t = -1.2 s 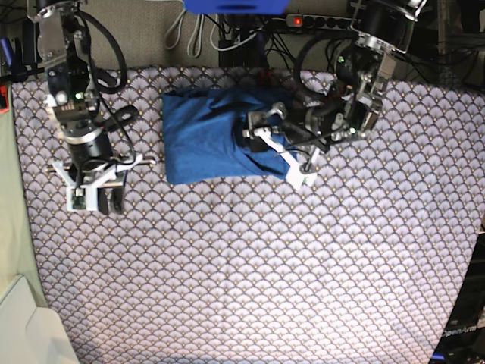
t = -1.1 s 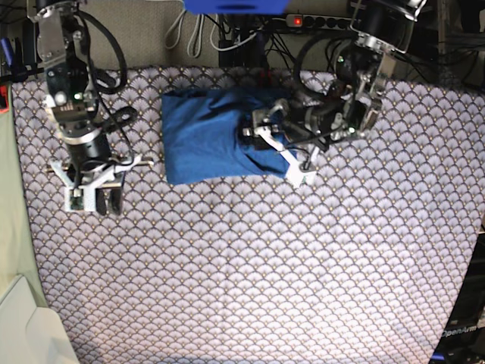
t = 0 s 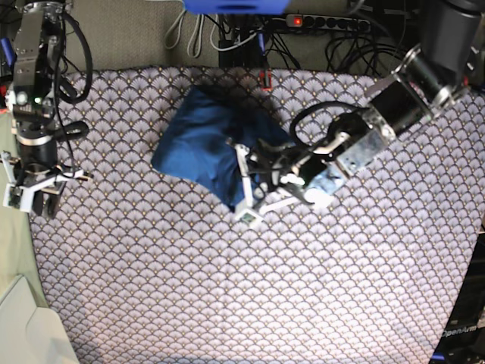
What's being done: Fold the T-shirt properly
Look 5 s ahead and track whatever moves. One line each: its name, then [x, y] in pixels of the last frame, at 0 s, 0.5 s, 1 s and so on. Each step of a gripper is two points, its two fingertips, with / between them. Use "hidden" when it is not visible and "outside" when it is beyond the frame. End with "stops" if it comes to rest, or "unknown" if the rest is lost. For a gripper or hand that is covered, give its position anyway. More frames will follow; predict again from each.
blue folded T-shirt: [221, 147] [207, 153] [197, 157] [192, 154] [189, 151] [190, 155] [191, 160] stops
robot's left gripper: [251, 168]/[244, 163] [235, 181]/[229, 173] [209, 191]/[207, 182] [188, 189]/[188, 180] [186, 182]/[187, 173] [188, 190]/[189, 180] [185, 230]/[185, 185] [252, 307]/[234, 262] [439, 228]/[404, 203] [481, 170]/[444, 151] [478, 149]/[441, 129]
robot's right gripper: [54, 217]/[43, 214] [18, 212]/[8, 208] outside outside outside outside outside [37, 160]/[27, 158] [159, 169]/[157, 169] [203, 187]/[201, 188] [227, 198]/[226, 199]

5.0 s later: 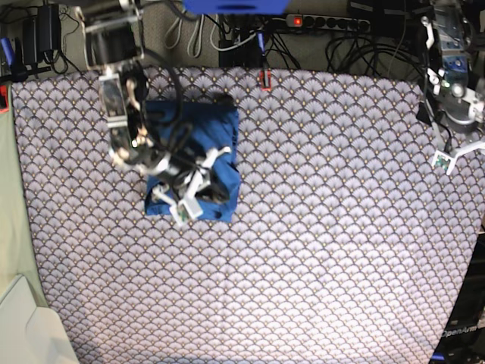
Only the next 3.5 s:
robot's left gripper: [478, 149]/[441, 129] outside/[450, 126] outside/[449, 126] outside/[449, 126] [469, 142]/[442, 124] [408, 75]/[407, 75] [342, 25]/[341, 25] [317, 14]/[316, 13]
robot's right gripper: [227, 198]/[226, 199] [231, 218]/[230, 218] [224, 191]/[223, 192] [223, 159]/[222, 159] [198, 160]/[196, 160] [129, 86]/[128, 86] [141, 23]/[140, 23] [139, 2]/[138, 2]

